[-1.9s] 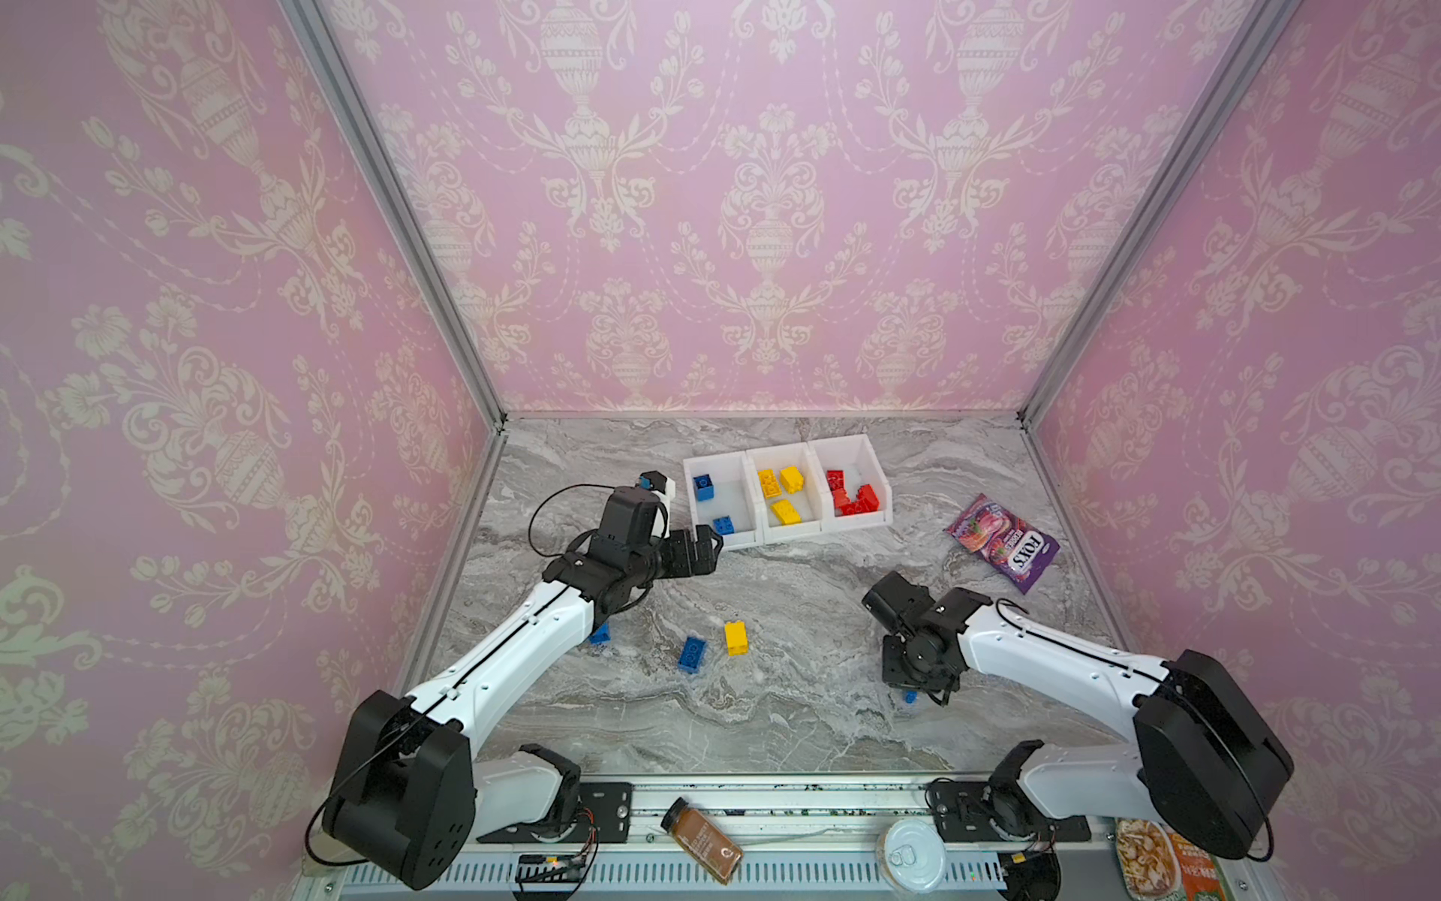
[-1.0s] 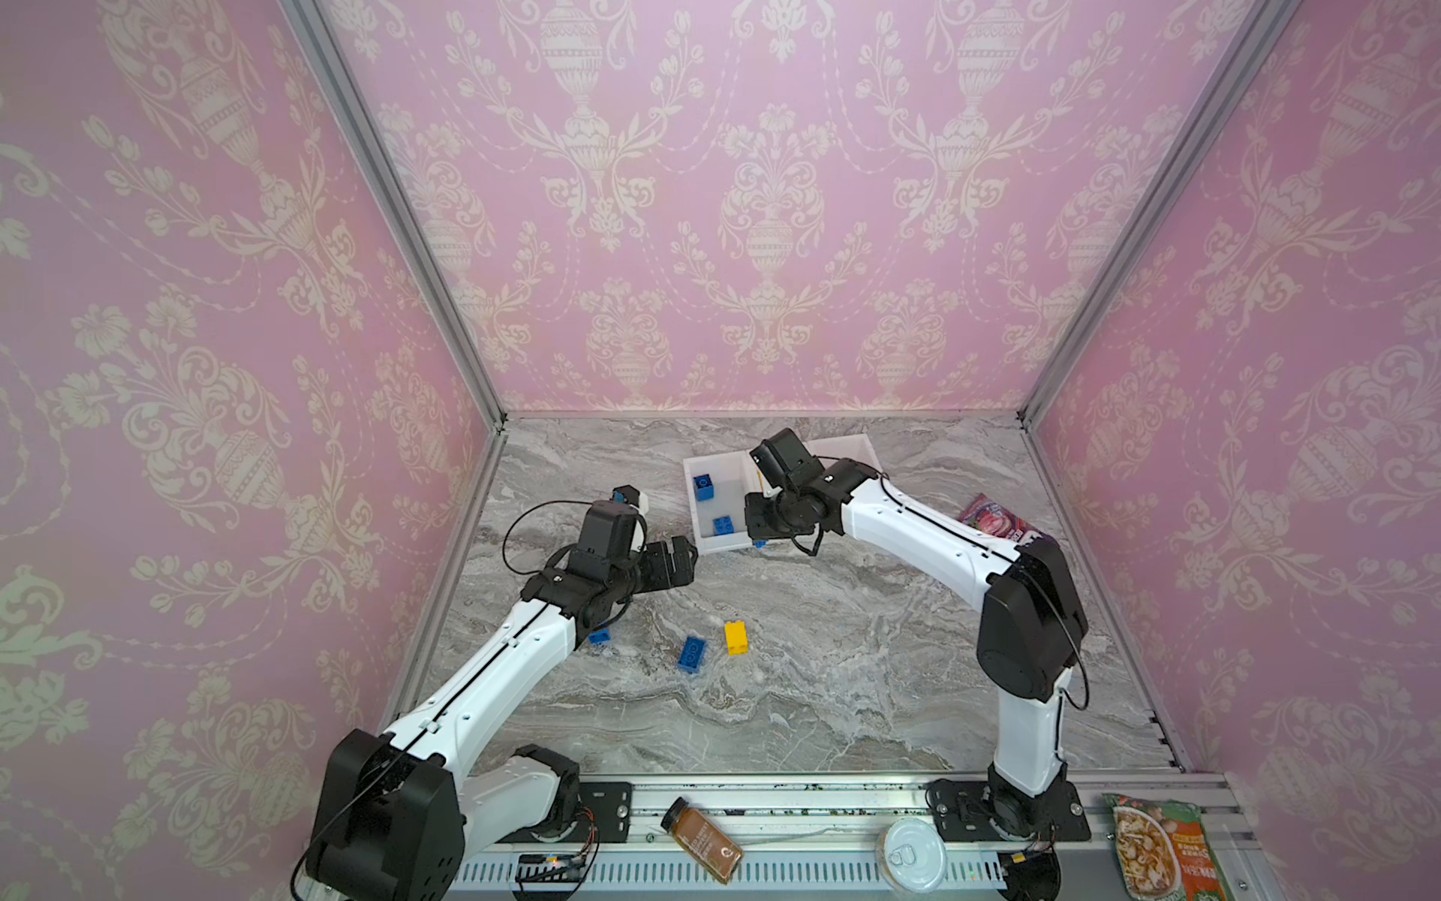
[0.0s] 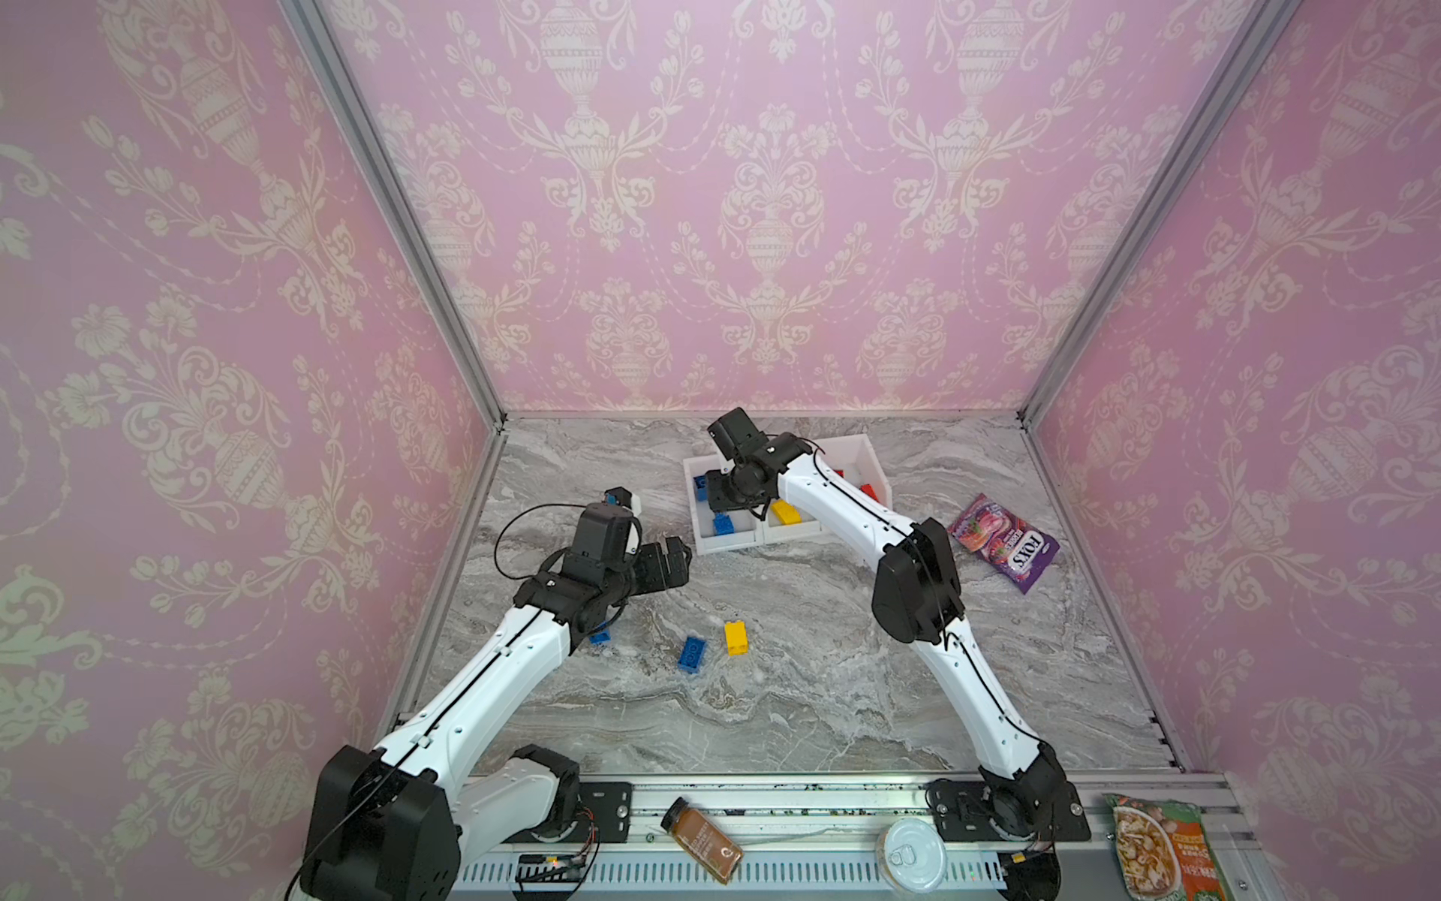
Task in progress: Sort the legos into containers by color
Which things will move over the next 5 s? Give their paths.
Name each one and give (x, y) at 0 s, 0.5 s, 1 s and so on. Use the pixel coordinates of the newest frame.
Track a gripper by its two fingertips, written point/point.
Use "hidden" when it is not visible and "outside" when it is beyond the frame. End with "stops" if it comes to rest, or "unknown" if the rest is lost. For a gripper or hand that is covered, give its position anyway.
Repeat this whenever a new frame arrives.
yellow lego brick: (736, 637) (736, 637) (736, 637) (736, 637) (736, 637) (736, 637) (739, 640) (743, 641) (749, 620) (754, 597) hidden
robot's right gripper: (710, 501)/(728, 499) (710, 501)/(732, 499) (702, 509)/(739, 502) (706, 578)/(755, 564) (718, 618)/(768, 602) (726, 636)/(760, 624) (723, 636)/(755, 625) (728, 634)/(749, 626) (729, 622)/(749, 615) (747, 562)/(766, 557) (757, 484)/(776, 481)

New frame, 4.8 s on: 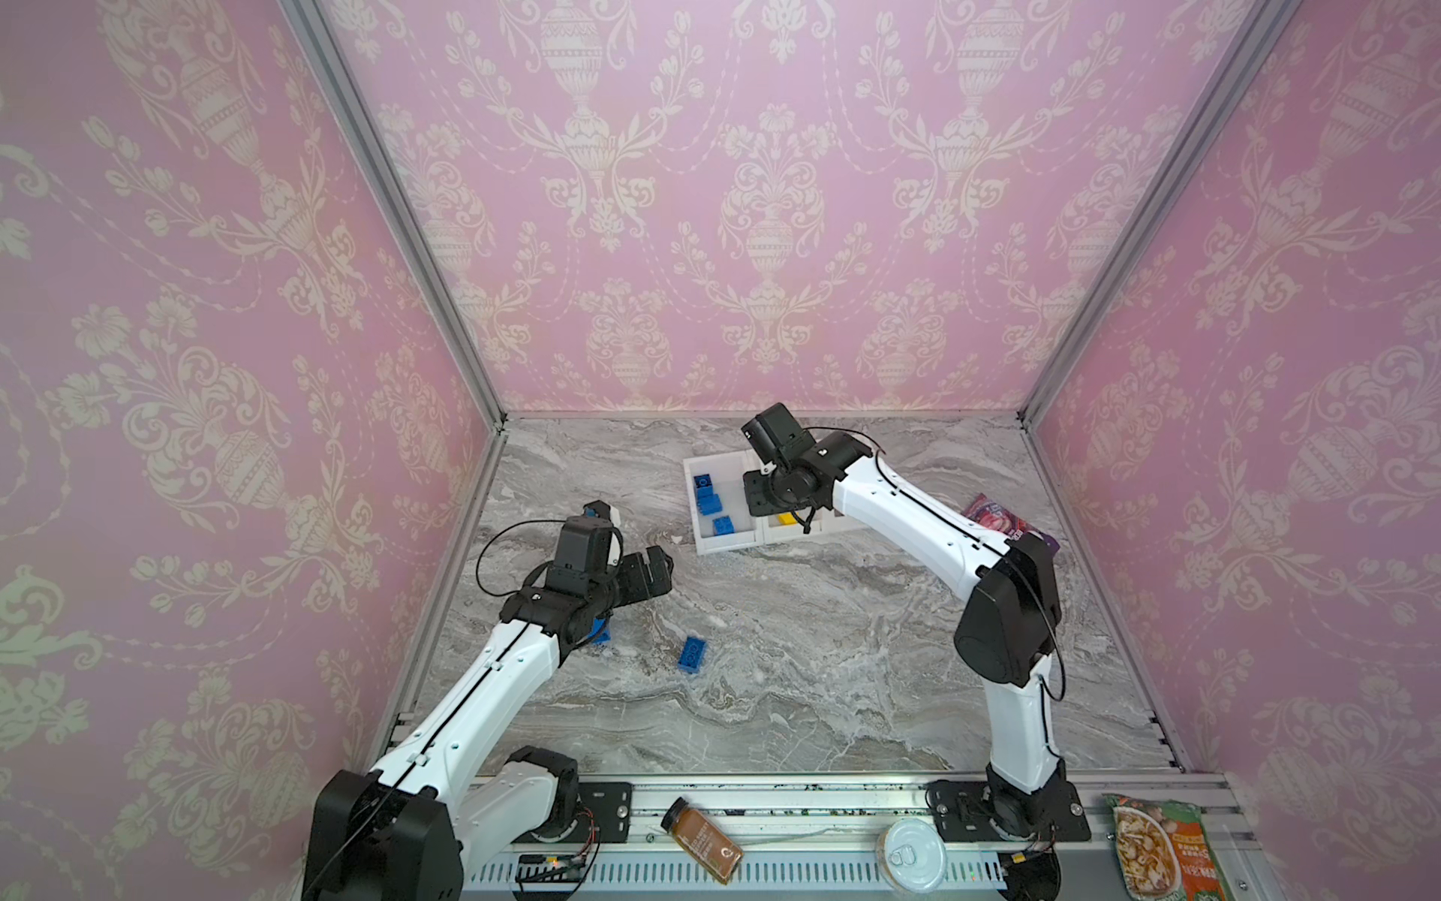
robot's left gripper: (619, 578)/(671, 563) (620, 581)/(672, 566) (620, 581)/(672, 566) (628, 586)/(678, 572) (661, 608)/(712, 605) (682, 637)/(728, 651) (670, 645)/(708, 662) (680, 644)/(706, 656) (686, 645)/(703, 652) (702, 596)/(720, 603) (728, 507)/(745, 511)
robot's right gripper: (754, 498)/(774, 495) (771, 478)/(789, 476) (773, 479)/(797, 477) (772, 493)/(803, 489) (775, 529)/(823, 525) (804, 602)/(858, 598) (812, 606)/(867, 604) stops

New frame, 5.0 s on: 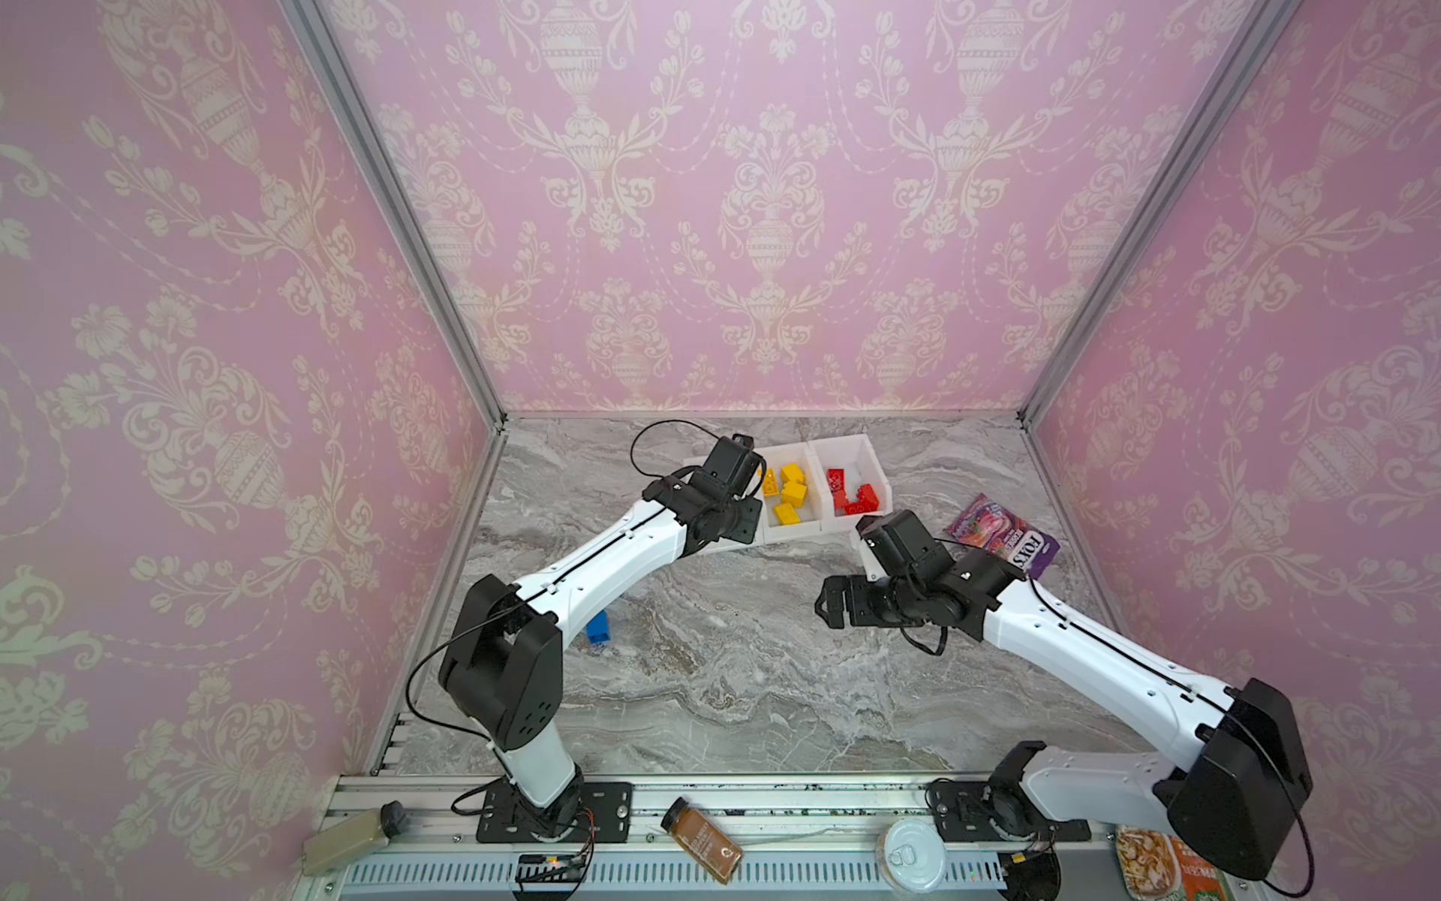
robot's left gripper: (728, 511)/(745, 515) (725, 484)/(740, 487) (723, 482)/(748, 487) (716, 483)/(752, 490) (685, 508)/(737, 514) (650, 553)/(707, 559) (577, 601)/(636, 595) (573, 624)/(619, 616) (579, 626)/(613, 619) stops

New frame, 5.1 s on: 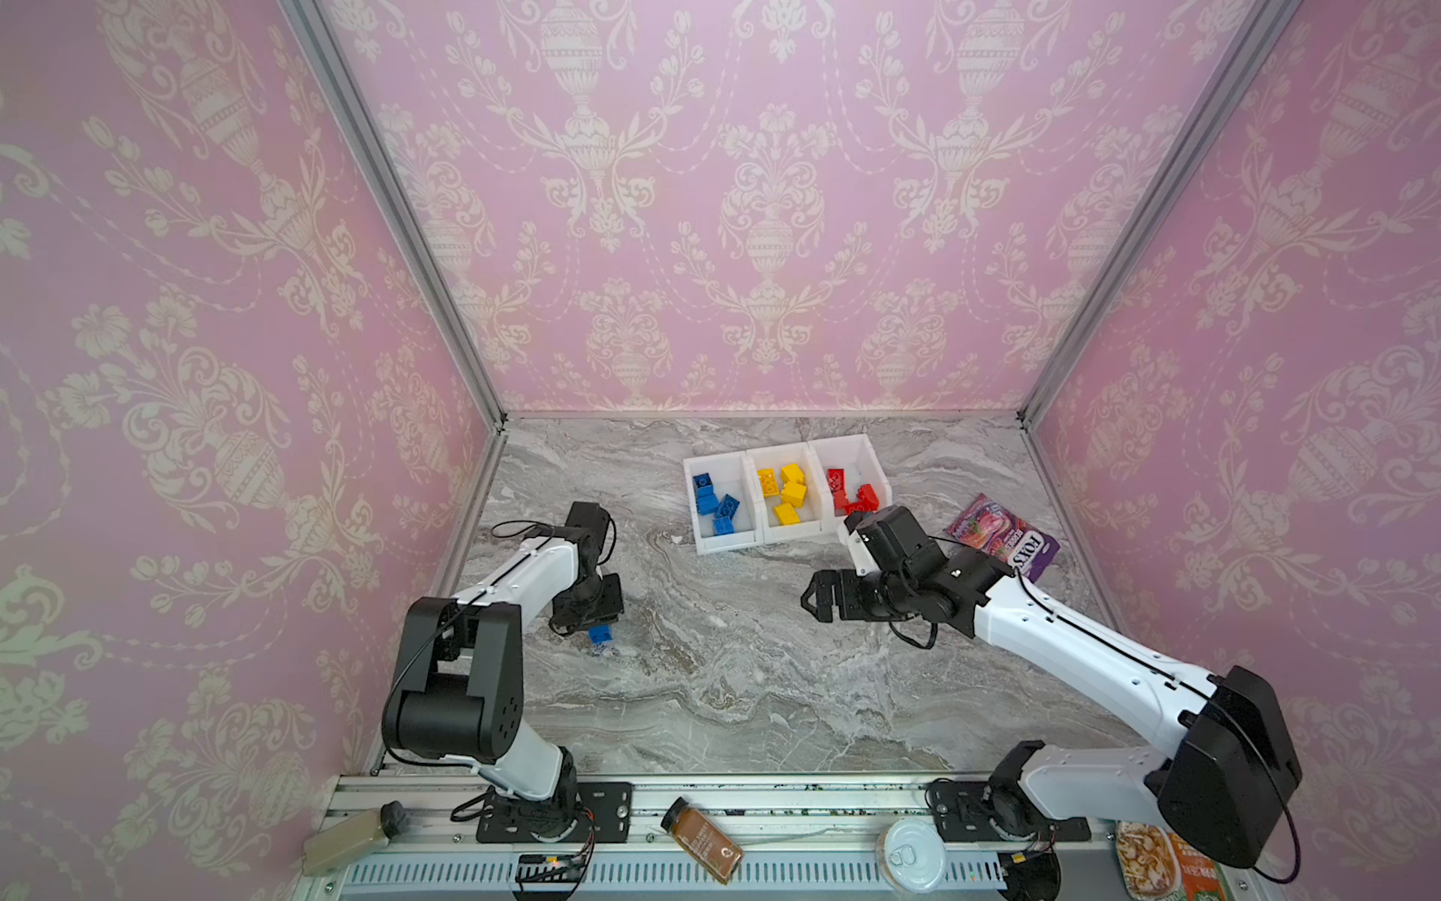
blue lego brick: (599, 628) (642, 580) (686, 532) (720, 493) (736, 496) stops
robot's left gripper: (590, 627)/(609, 622) (605, 602)/(624, 598) (677, 517)/(697, 516) (719, 483)/(736, 482) (720, 480)/(737, 482) (712, 482)/(744, 485) (671, 488)/(725, 492) (574, 516)/(632, 514) (538, 536)/(597, 532) (548, 554)/(605, 549) (546, 547)/(602, 540)
robot's right gripper: (803, 602)/(855, 602) (804, 602)/(856, 602) (808, 607)/(860, 607) (812, 605)/(864, 606) (813, 604)/(865, 606) (813, 604)/(866, 606) (842, 569)/(895, 574) (905, 515)/(967, 514) (928, 529)/(988, 528) stops

